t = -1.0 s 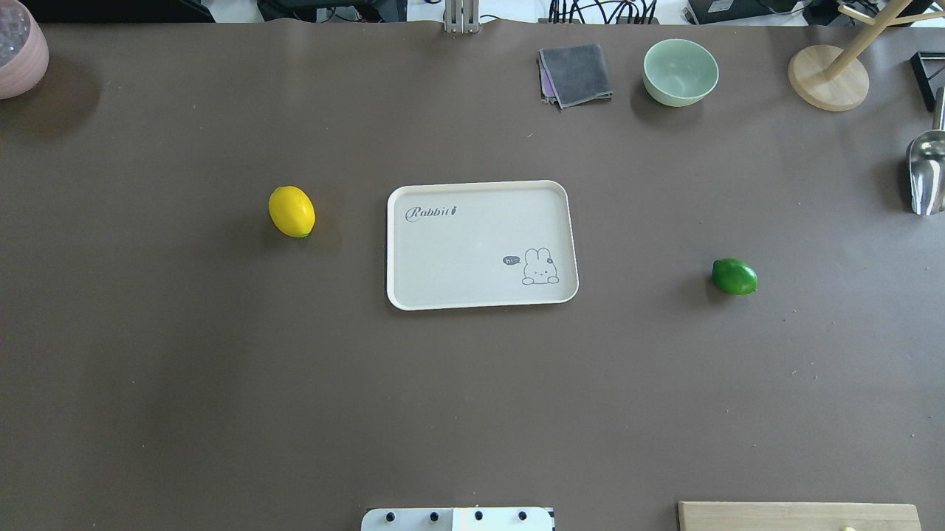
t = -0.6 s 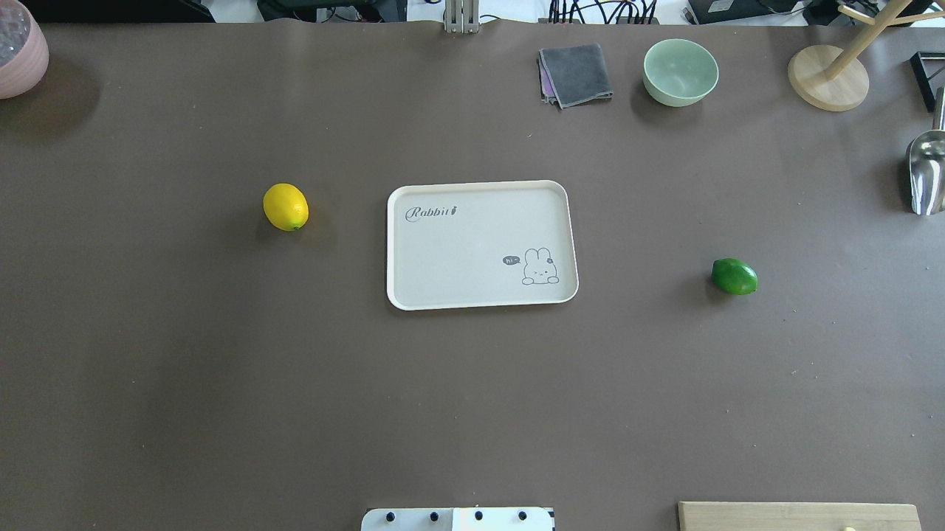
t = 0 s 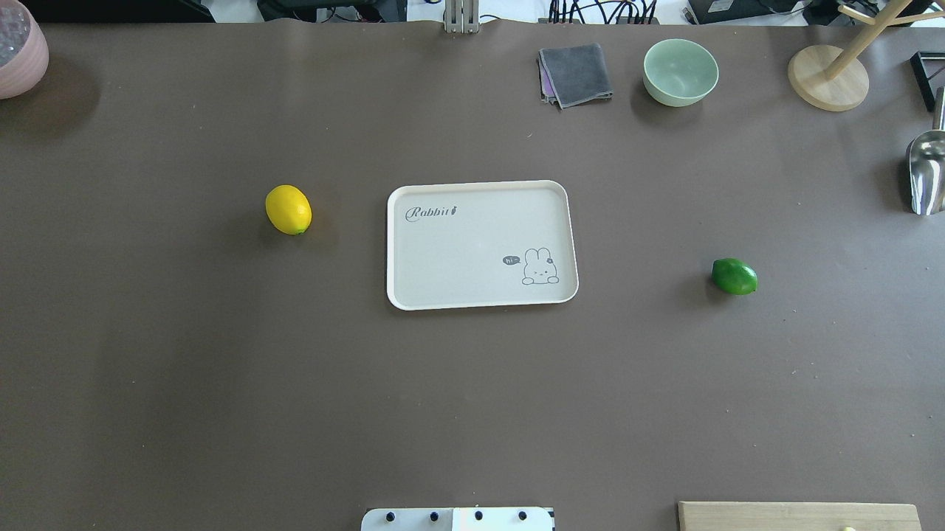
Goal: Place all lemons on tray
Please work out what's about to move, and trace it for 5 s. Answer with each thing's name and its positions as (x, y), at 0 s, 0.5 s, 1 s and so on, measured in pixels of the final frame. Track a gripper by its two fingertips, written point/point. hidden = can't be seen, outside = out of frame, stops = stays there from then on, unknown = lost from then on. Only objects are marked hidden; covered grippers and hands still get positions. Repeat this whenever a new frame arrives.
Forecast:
robot's left gripper: outside outside outside outside outside outside/(11, 146) (136, 169)/(189, 151) (228, 209)/(275, 178) (255, 220)/(298, 191) (265, 227)/(307, 200) (274, 225)/(314, 200)
robot's right gripper: outside outside outside outside outside outside (834, 183)/(883, 178) (735, 207)/(780, 191) (703, 228)/(747, 208) (698, 245)/(741, 225) (705, 268)/(747, 247)

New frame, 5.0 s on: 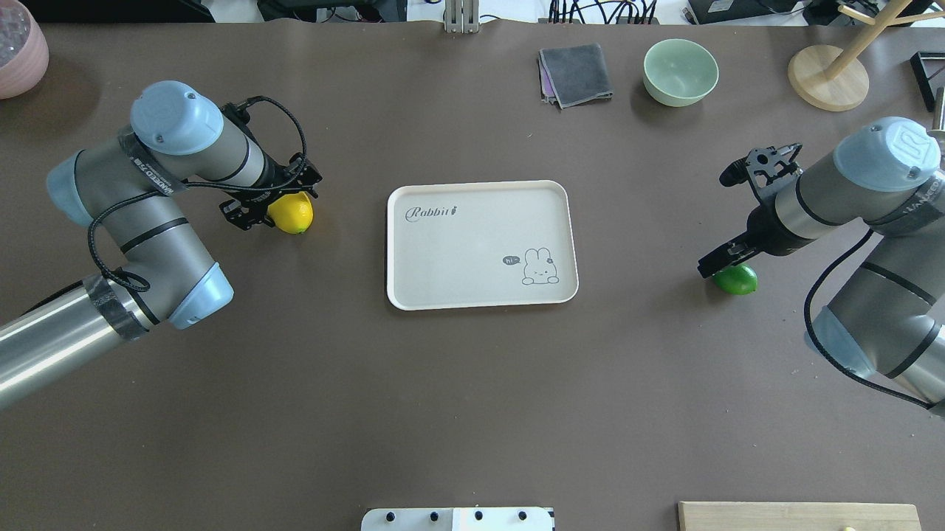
yellow lemon: (291, 211) (297, 210) (301, 201) (318, 185) (394, 201) (410, 209) stops
green lime: (734, 276) (727, 281) (729, 281) (717, 268) (610, 222) (551, 222) (511, 225) (499, 226) (507, 224) (515, 223) (522, 223)
robot's left gripper: (274, 225)/(314, 200) (284, 219)/(318, 197) (287, 211)/(319, 191) (324, 191)/(356, 170) (387, 215)/(421, 197) (405, 225)/(440, 210) (378, 203)/(428, 183) (235, 164)/(291, 159) (39, 128)/(96, 139) outside outside
robot's right gripper: (704, 269)/(747, 248) (713, 289)/(748, 269) (718, 291)/(745, 275) (684, 260)/(710, 248) (577, 225)/(607, 217) (519, 225)/(551, 219) (502, 223)/(553, 217) (619, 163)/(670, 160) (842, 142)/(893, 128) outside outside

